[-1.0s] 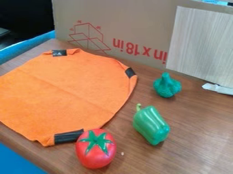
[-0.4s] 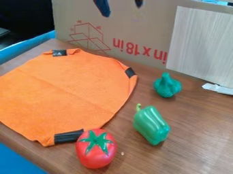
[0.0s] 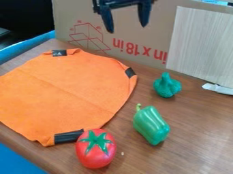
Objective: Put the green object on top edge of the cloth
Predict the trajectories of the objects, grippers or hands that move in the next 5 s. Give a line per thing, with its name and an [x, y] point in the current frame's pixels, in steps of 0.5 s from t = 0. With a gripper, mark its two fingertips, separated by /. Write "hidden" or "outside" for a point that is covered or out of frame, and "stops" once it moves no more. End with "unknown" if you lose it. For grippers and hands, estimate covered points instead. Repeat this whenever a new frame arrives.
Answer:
green bell pepper: [151, 125] [151, 125] [151, 125] [151, 125] [151, 125] [151, 123] [152, 114] [153, 106] [131, 86] [100, 70] [57, 84]
black robot gripper: [111, 33]/[144, 27] [110, 62]/[142, 57] [110, 87]/[140, 82] [111, 102]/[142, 96] [122, 106]/[152, 100] [124, 111]/[153, 106] [128, 108]/[147, 105] [131, 105]/[141, 103] [114, 85]/[121, 84] [90, 68]/[98, 67] [59, 80]/[71, 78]

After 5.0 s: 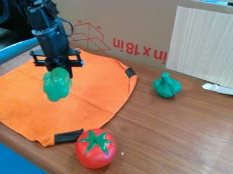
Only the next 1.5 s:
green bell pepper: [57, 84] [61, 91] [66, 98] [68, 100]
black robot gripper: [59, 80]/[71, 78] [68, 87]/[76, 84] [68, 89]/[78, 85] [69, 71]/[85, 66]

